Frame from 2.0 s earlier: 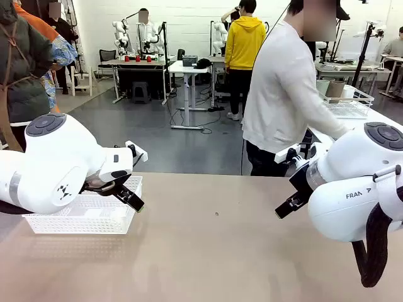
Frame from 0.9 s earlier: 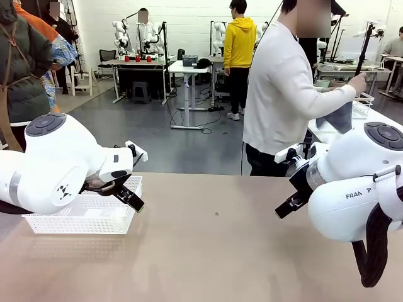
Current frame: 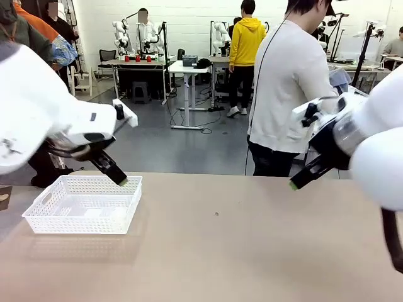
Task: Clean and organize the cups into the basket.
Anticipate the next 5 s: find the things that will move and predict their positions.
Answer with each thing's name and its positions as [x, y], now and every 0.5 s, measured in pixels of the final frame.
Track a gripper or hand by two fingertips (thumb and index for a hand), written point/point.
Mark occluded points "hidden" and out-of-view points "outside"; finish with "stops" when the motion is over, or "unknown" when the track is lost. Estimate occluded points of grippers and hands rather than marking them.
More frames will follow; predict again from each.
green cup: hidden hidden hidden [347, 78] [351, 81] [352, 82] [349, 86] [345, 83] [341, 76] hidden hidden
blue towel: [338, 81] [342, 78] [340, 84] [340, 94] [341, 96] [342, 95] [343, 100] [346, 97] [341, 95] [329, 115] [328, 118]
hand on the left: outside outside [338, 75]/[343, 75] [345, 89]/[351, 91] [344, 93]/[350, 96] [345, 92]/[351, 95] [349, 92]/[356, 94] [347, 94]/[354, 95] [341, 94]/[346, 95] [331, 94]/[335, 98] [332, 99]/[336, 103]
hand on the right: outside outside [320, 75]/[325, 73] outside [338, 79]/[345, 74] [340, 77]/[347, 74] [338, 82]/[345, 79] [333, 80]/[340, 77] [330, 79]/[335, 76] [336, 87]/[339, 88] [334, 93]/[338, 93]
robot's left gripper: [121, 179]/[102, 159] [108, 171]/[88, 148] [111, 161]/[94, 154] [52, 115]/[56, 138] [21, 132]/[26, 163] [1, 140]/[5, 170] stops
robot's right gripper: [323, 169]/[298, 186] [347, 170]/[320, 190] [334, 156]/[315, 158] [368, 144]/[382, 114] outside outside stops

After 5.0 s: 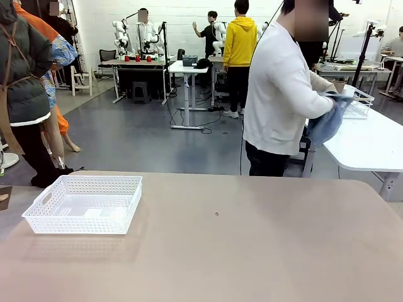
green cup: hidden [333, 98] hidden hidden hidden [354, 91] [350, 112] [344, 148] [332, 193] [327, 211] [327, 211]
blue towel: [328, 118] [330, 116] [335, 107] [341, 99] [346, 101] [355, 124] [361, 137] [363, 140] [362, 139] stops
hand on the left: [332, 99]/[336, 103] [336, 94]/[339, 98] [337, 92]/[342, 95] [338, 90]/[344, 93] [343, 90]/[348, 94] [361, 117]/[362, 124] [358, 141]/[359, 149] [337, 157]/[343, 167] [320, 196]/[321, 213] [323, 192]/[323, 209] [346, 153]/[347, 162]
hand on the right: [334, 93]/[338, 93] [329, 89]/[334, 88] outside outside outside [342, 93]/[350, 86] [342, 103]/[351, 97] [342, 120]/[353, 117] [339, 123]/[350, 120] [335, 125]/[344, 121] [329, 125]/[336, 122]
robot's left gripper: [1, 141]/[4, 172] [1, 141]/[4, 172] [1, 141]/[4, 172] [1, 141]/[4, 172] [1, 141]/[4, 172] [1, 141]/[4, 172] [1, 141]/[4, 172] [1, 141]/[4, 172] [1, 141]/[4, 172] [1, 141]/[4, 172] [7, 150]/[2, 174]

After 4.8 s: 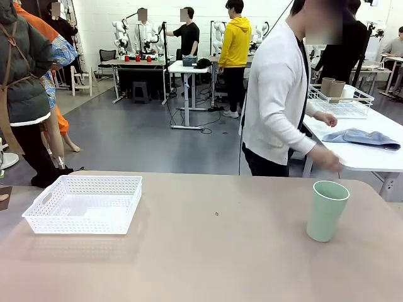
blue towel: [361, 138] [357, 138] [345, 122] [340, 106] [342, 103] [342, 104] [346, 95] [344, 100] [340, 108] stops
hand on the left: [339, 162]/[341, 171] [358, 141]/[358, 149] [355, 131]/[361, 136] [342, 113]/[348, 117] [339, 103]/[343, 106] [341, 103]/[346, 105] [347, 88]/[352, 88] [347, 86]/[350, 89] [342, 92]/[344, 98] [338, 94]/[340, 100] [337, 96]/[340, 102]
hand on the right: [329, 125]/[336, 122] outside [337, 83]/[344, 78] [348, 83]/[355, 83] [346, 85]/[353, 86] [336, 86]/[344, 84] [336, 78]/[343, 74] [341, 82]/[349, 80] [342, 89]/[351, 89] [338, 90]/[346, 90] [336, 92]/[343, 91]
robot's left gripper: [3, 144]/[4, 173] [11, 147]/outside [37, 174]/[8, 179] [50, 189]/[20, 191] stops
robot's right gripper: outside outside outside outside outside outside outside [381, 196]/[397, 213] [370, 201]/[384, 218] stops

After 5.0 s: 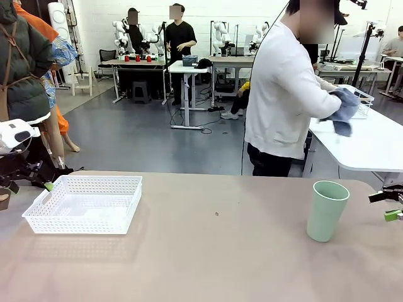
green cup: [327, 211] [327, 211] [327, 211] [327, 211] [327, 211] [327, 211] [326, 211] [326, 211] [324, 212] [323, 213] [319, 213]
blue towel: [342, 109] [340, 113] [341, 111] [339, 105] [338, 107] [337, 111] [336, 114] [335, 117] [340, 100] [348, 98] [346, 104]
hand on the left: [337, 96]/[340, 102] [338, 98]/[341, 103] [342, 97]/[344, 102] [337, 89]/[341, 94] [336, 89]/[340, 94] [336, 93]/[341, 98] [338, 97]/[341, 102] [339, 101]/[342, 106] [343, 92]/[349, 97] [338, 88]/[344, 92] [340, 92]/[345, 97]
hand on the right: [336, 92]/[343, 91] [334, 94]/[340, 92] [336, 92]/[344, 91] [326, 88]/[333, 87] [328, 89]/[335, 87] [328, 92]/[335, 90] [328, 95]/[334, 93] [327, 98]/[333, 96] outside outside [337, 85]/[346, 81]
robot's left gripper: [50, 189]/[20, 191] [50, 189]/[20, 191] [48, 191]/[18, 193] [47, 195]/[17, 196] [49, 200]/[20, 202] [51, 200]/[23, 201] [53, 204]/[24, 206] [58, 203]/[30, 205] [59, 206]/[32, 207] [61, 211]/[34, 211] [62, 214]/[35, 215]
robot's right gripper: [371, 201]/[386, 217] [371, 201]/[386, 217] [368, 202]/[383, 219] [358, 204]/[373, 222] [349, 202]/[364, 220] [341, 201]/[357, 221] [331, 202]/[347, 222] [325, 204]/[341, 224] [318, 208]/[334, 228] [308, 215]/[323, 235] [302, 218]/[315, 236]

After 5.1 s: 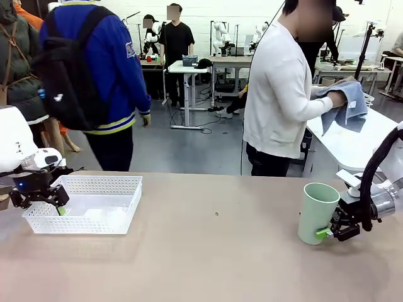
green cup: [318, 213] [318, 213] [317, 213] [320, 211] [334, 199] [363, 175] [387, 152] [398, 136] [401, 129] stops
white perforated basket: [86, 205] [89, 205] [92, 204] [93, 204] [101, 204] [121, 204] [146, 205] [162, 206] [171, 207] stops
blue towel: [344, 106] [347, 105] [347, 105] [344, 110] [342, 110] [343, 109] [341, 111] stops
brown cup: [346, 88] [349, 88] [349, 89] [351, 94] [350, 95] [348, 92] [346, 94] [346, 98] [345, 97] stops
hand on the left: [341, 93]/[346, 98] [342, 95]/[348, 101] [342, 96]/[348, 101] [341, 98]/[347, 105] [340, 99]/[346, 106] [342, 98]/[348, 103] [341, 100]/[347, 105] stops
hand on the right: [337, 85]/[346, 81] [337, 85]/[346, 81] [335, 87]/[344, 83] [331, 93]/[338, 90] outside [335, 87]/[343, 83] [336, 90]/[344, 86] [336, 93]/[344, 90] outside outside outside
robot's left gripper: [58, 216]/[40, 217] [54, 217]/[45, 217] [52, 217]/[48, 217] [51, 217]/[49, 217] [53, 216]/[52, 216] [79, 214]/[77, 214] [105, 217]/[103, 217] [124, 216]/[122, 216] [131, 217]/[129, 217] stops
robot's right gripper: [301, 221]/[310, 233] [301, 222]/[309, 232] [302, 222]/[309, 232] [303, 226]/[305, 228] [309, 211]/[322, 228] [343, 179]/[356, 194] [368, 159]/[382, 173] [383, 140]/[397, 154] [385, 136]/[399, 149] stops

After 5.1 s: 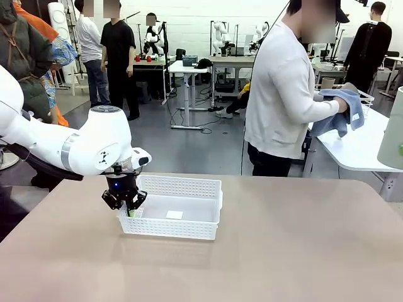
green cup: [401, 129] [340, 131] [278, 133] [228, 135] [224, 136] [222, 136] [209, 148] [190, 171] [190, 184] [190, 197] [189, 206]
blue towel: [340, 111] [342, 108] [345, 106] [346, 103] [346, 101] [342, 104] [340, 105] [335, 109] hidden hidden hidden
hand on the left: [343, 100]/[348, 106] [343, 96]/[348, 101] [343, 91]/[347, 96] [342, 88]/[345, 92] [336, 89]/[340, 94] [332, 94]/[335, 99] [332, 96]/[336, 101] outside outside outside outside
robot's right gripper: [385, 137]/[399, 150] [352, 110]/[363, 125] [262, 123]/[265, 138] [231, 145]/[232, 158] [228, 144]/[229, 157] [228, 144]/[229, 156] [213, 155]/[213, 169] [200, 175]/[197, 189] [199, 187]/[195, 201] [200, 202]/[196, 215] [199, 204]/[195, 218]

